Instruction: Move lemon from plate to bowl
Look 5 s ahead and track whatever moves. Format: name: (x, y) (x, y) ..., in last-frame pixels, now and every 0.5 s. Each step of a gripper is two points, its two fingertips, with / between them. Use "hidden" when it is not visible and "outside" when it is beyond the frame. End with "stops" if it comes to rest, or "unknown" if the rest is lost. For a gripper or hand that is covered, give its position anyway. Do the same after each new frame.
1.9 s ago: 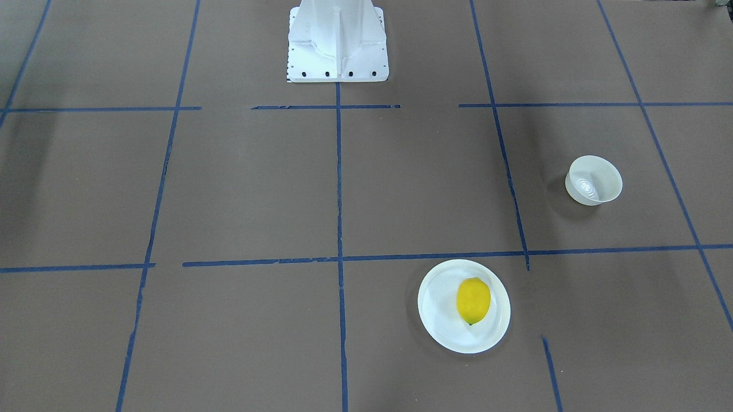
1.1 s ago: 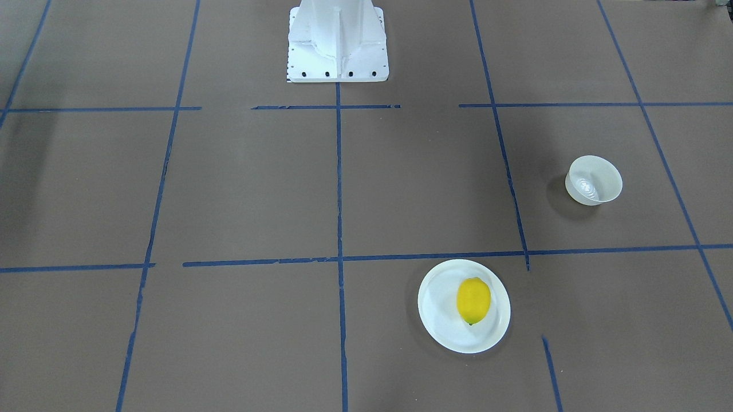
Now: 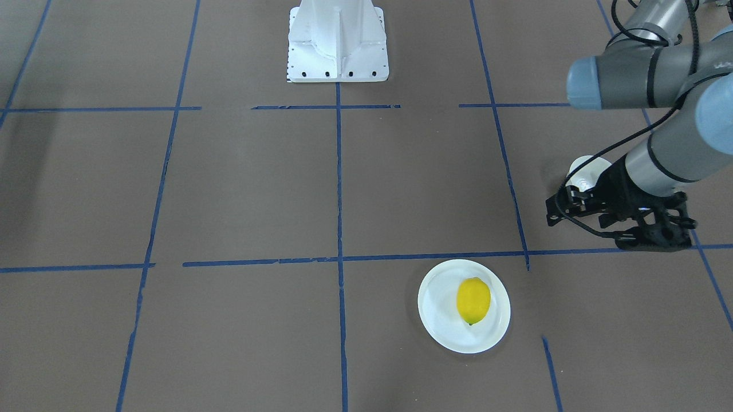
yellow lemon: (473, 300) (473, 300) (473, 300) (473, 300) (473, 300) (474, 300) (479, 305) (484, 309) (513, 277) (555, 228) (587, 196)
robot's left gripper: (599, 224)/(552, 221) (536, 234)/(492, 233) (516, 273)/(472, 274) (512, 294)/(468, 296) (507, 301)/(464, 303) (495, 297)/(454, 299) (492, 298)/(454, 299) (488, 302)/(458, 303) (514, 282)/(483, 284) (554, 227)/(524, 228) (600, 187)/(572, 188)

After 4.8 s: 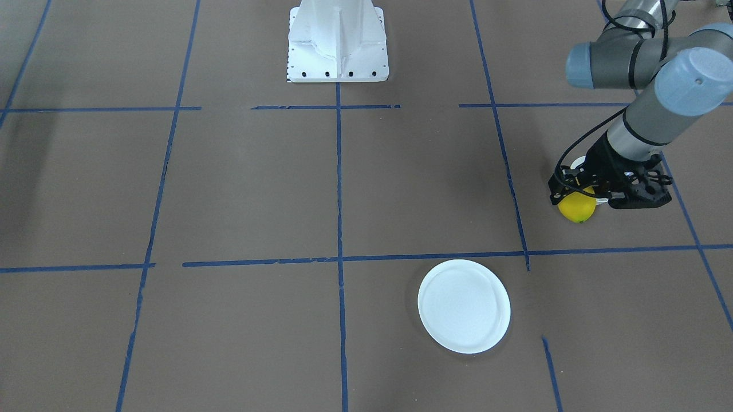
yellow lemon: (576, 203) (598, 189) (619, 178) (617, 180) (607, 179) (597, 179) (590, 179) stops
robot's left gripper: (580, 203)/(551, 204) (615, 180)/(588, 181) (622, 177)/(595, 178) (622, 178)/(596, 180) (617, 177)/(590, 179) (622, 174)/(584, 176) (623, 174)/(581, 171) (724, 191)/(668, 183) outside outside outside

